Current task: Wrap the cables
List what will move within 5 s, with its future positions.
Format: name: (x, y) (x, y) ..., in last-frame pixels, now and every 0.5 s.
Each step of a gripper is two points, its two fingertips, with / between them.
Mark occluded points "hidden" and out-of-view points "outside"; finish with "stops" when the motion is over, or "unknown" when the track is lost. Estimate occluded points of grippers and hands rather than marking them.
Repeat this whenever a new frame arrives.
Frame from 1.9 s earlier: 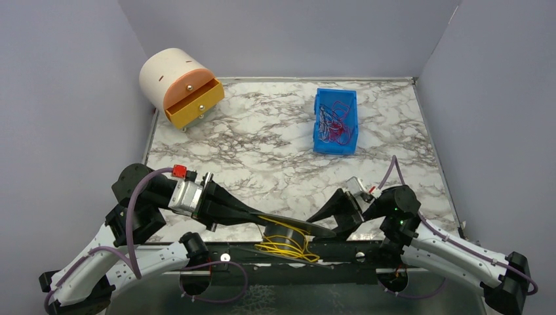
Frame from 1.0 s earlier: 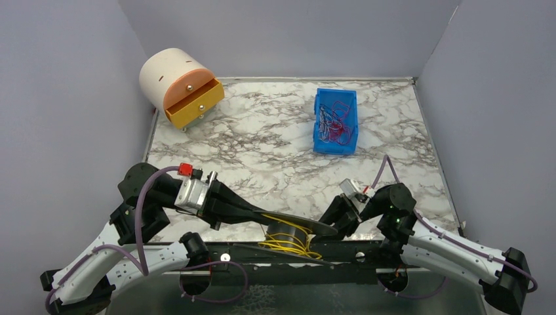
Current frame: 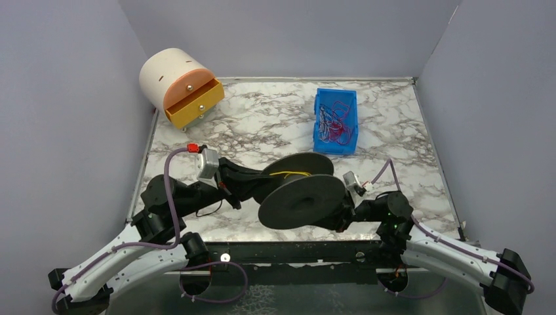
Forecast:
black cable spool: (300, 191) (289, 162) (283, 151) (276, 142) (270, 144) (262, 144) (263, 140) (267, 143) (265, 149) (265, 151) (270, 149)
yellow cable: (296, 188) (285, 165) (278, 155) (272, 148) (269, 147) (262, 146) (261, 143) (264, 147) (262, 152) stops
robot's left gripper: (273, 174)/(273, 174) (261, 152)/(261, 152) (264, 143)/(264, 143) (258, 136)/(258, 136) (256, 142)/(256, 142) (253, 149)/(253, 149) (252, 144)/(252, 144) (255, 147)/(255, 147) (252, 147)/(252, 147) (249, 146)/(249, 146) (253, 144)/(253, 144)
robot's right gripper: (305, 221)/(305, 221) (304, 208)/(304, 208) (292, 194)/(292, 194) (277, 175)/(277, 175) (272, 160)/(272, 160) (265, 155)/(265, 155) (266, 155)/(267, 155) (274, 165)/(279, 166) (283, 168)/(292, 170) (287, 174)/(296, 173) (288, 180)/(299, 177)

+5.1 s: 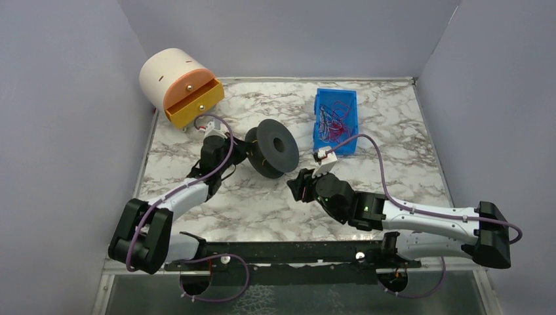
black cable spool: (271, 149) (279, 147) (279, 147) (280, 147) stops
yellow cable: (267, 152) (276, 152) (278, 151) (279, 151) (284, 151) stops
robot's left gripper: (254, 143)/(254, 143) (261, 142)/(262, 141) (257, 141)/(259, 139) (250, 141)/(254, 137) (244, 148)/(250, 143) (237, 145)/(244, 140) (229, 131)/(241, 125) (249, 124)/(275, 127) (252, 129)/(278, 140) (238, 137)/(264, 151) (231, 135)/(258, 149)
robot's right gripper: (289, 181)/(299, 177) (294, 184)/(305, 180) (298, 185)/(311, 181) (300, 185)/(313, 181) (301, 186)/(314, 182) (300, 180)/(314, 177) (299, 170)/(314, 167) (306, 160)/(328, 158) (323, 148)/(348, 147) (335, 146)/(360, 144) (341, 147)/(366, 143)

